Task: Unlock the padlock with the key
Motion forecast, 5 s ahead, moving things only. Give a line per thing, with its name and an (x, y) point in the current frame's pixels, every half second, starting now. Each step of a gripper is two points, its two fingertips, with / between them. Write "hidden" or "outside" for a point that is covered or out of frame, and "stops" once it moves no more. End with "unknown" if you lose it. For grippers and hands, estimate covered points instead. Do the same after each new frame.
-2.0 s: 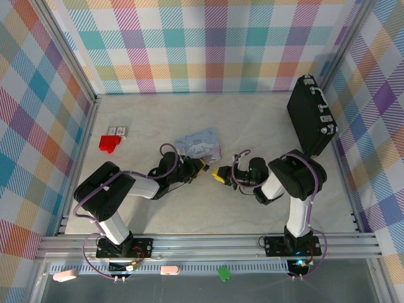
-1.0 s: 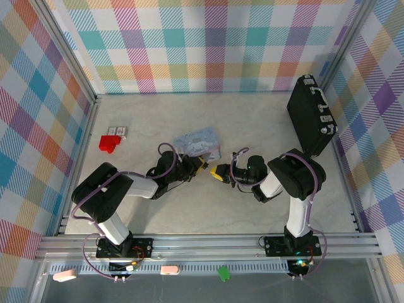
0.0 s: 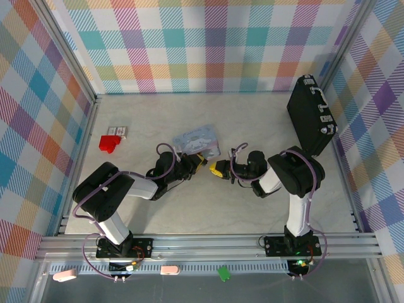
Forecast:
light blue cartoon tin box: (196, 144) (196, 142) (196, 141) (196, 140) (197, 140) (198, 140) (199, 143) (200, 145) (202, 147) (204, 149) (205, 150)
small black padlock: (204, 161) (203, 157) (204, 155) (205, 153) (206, 153) (206, 151) (208, 156) (208, 159) (209, 162) (210, 165) (210, 167)
small silver key: (209, 167) (208, 163) (210, 160) (211, 158) (212, 157) (212, 157) (213, 162) (213, 165) (213, 168) (213, 171) (213, 173)
robot's left gripper: (203, 161)/(204, 159) (202, 157)/(203, 156) (204, 155)/(204, 154) (205, 153)/(206, 152) (206, 152)/(207, 151) (206, 152)/(207, 151) (207, 155)/(208, 154) (207, 158)/(208, 156) (208, 163)/(210, 161) (209, 165)/(211, 163) (210, 167)/(211, 165)
robot's right gripper: (210, 167)/(210, 167) (209, 163)/(209, 163) (211, 160)/(211, 161) (212, 158)/(212, 158) (213, 157)/(213, 157) (213, 156)/(213, 156) (214, 161)/(214, 161) (213, 163)/(213, 163) (214, 168)/(214, 168) (214, 171)/(214, 171) (214, 173)/(214, 173)

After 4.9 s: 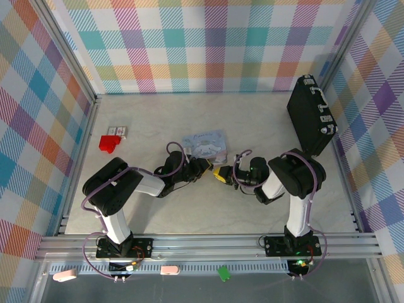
light blue cartoon tin box: (205, 150) (207, 151) (208, 151) (209, 151) (210, 151) (210, 151) (207, 148) (205, 143) stops
small black padlock: (210, 167) (211, 168) (211, 169) (212, 169) (212, 167) (212, 167) (212, 164) (212, 158) stops
small silver key: (213, 173) (214, 174) (215, 176) (216, 175) (217, 173) (218, 170) (218, 165) (218, 159) (218, 154) (217, 154) (216, 157)
robot's left gripper: (209, 167)/(211, 165) (210, 169)/(212, 166) (211, 170)/(211, 169) (211, 169)/(212, 168) (211, 167)/(212, 166) (212, 167)/(212, 166) (211, 164)/(212, 163) (211, 157)/(212, 156) stops
robot's right gripper: (214, 173)/(214, 173) (214, 175)/(214, 175) (217, 176)/(217, 176) (218, 174)/(218, 174) (219, 171)/(219, 171) (220, 167)/(220, 168) (219, 164)/(219, 165) (218, 156)/(218, 156) (218, 152)/(218, 152) (216, 152)/(216, 152) (216, 153)/(216, 156)

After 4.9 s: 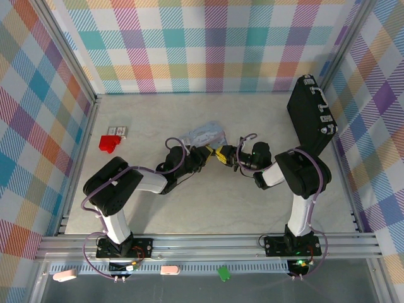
light blue cartoon tin box: (203, 141) (205, 146) (206, 151) (205, 153) (204, 155) (204, 155) (204, 155) (204, 157) (204, 158) (208, 160) (208, 159)
small black padlock: (213, 152) (212, 161) (210, 168) (207, 172) (206, 174) (205, 174) (204, 174) (204, 175) (203, 175) (206, 176) (207, 175)
small silver key: (217, 155) (215, 165) (213, 173) (210, 178) (207, 180) stops
robot's left gripper: (212, 153)/(213, 151) (213, 161)/(213, 160) (206, 167)/(207, 166) (204, 171)/(205, 170) (203, 172)/(204, 171) (203, 172)/(204, 172) (203, 172)/(204, 171) (203, 176)/(205, 174) (191, 176)/(197, 172) (182, 158)/(190, 154) (182, 159)/(190, 156)
robot's right gripper: (215, 151)/(216, 152) (219, 161)/(222, 164) (219, 175)/(223, 172) (211, 181)/(215, 175) (207, 180)/(211, 175) (208, 178)/(209, 176) (207, 177)/(208, 176) (208, 183)/(208, 183) (209, 184)/(209, 184) (212, 184)/(212, 184) (216, 181)/(216, 181)

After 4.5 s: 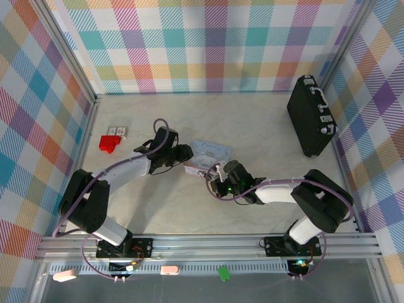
light blue cartoon tin box: (208, 160) (208, 159) (208, 158) (208, 158) (206, 155) (204, 154) (203, 154) (203, 153) (202, 152) stops
small black padlock: (206, 176) (207, 175) (208, 174) (209, 174) (209, 173) (210, 173) (212, 173) (214, 170) (215, 165) (217, 159) (222, 156)
small silver key: (208, 183) (209, 182) (210, 181) (210, 180) (211, 179) (211, 179) (214, 180) (215, 177) (215, 171) (217, 165) (221, 162)
robot's left gripper: (182, 157)/(190, 154) (182, 159)/(190, 156) (181, 161)/(188, 157) (181, 161)/(188, 157) (180, 161)/(187, 157) (178, 162)/(185, 158) (178, 163)/(185, 158) (185, 168)/(191, 164) (189, 169)/(195, 165) stops
robot's right gripper: (212, 184)/(212, 184) (216, 181)/(216, 181) (219, 179)/(219, 179) (217, 185)/(224, 180) (212, 181)/(220, 175) (210, 178)/(213, 176) (213, 176)/(214, 176) (216, 171)/(218, 171) (216, 167)/(218, 168) (215, 159)/(217, 160) (219, 155)/(221, 156)

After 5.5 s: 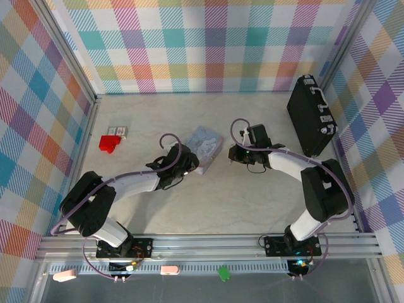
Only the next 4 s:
light blue cartoon tin box: (201, 150) (200, 142) (198, 135) (197, 131) stops
small black padlock: (232, 157) (231, 162) (231, 167) stops
small silver key: (231, 163) (232, 168) (232, 174) (232, 177) stops
robot's left gripper: (187, 163)/(193, 160) (181, 140)/(188, 138) (165, 141)/(173, 138) (147, 151)/(158, 147) (133, 152)/(146, 148) (107, 156)/(129, 145) (120, 155)/(143, 150) (127, 152)/(149, 150) (127, 150)/(149, 148)
robot's right gripper: (230, 155)/(231, 156) (234, 168)/(236, 168) (230, 173)/(231, 173) (227, 172)/(232, 173) (230, 165)/(243, 165) (245, 143)/(268, 138) (266, 148)/(289, 148) stops

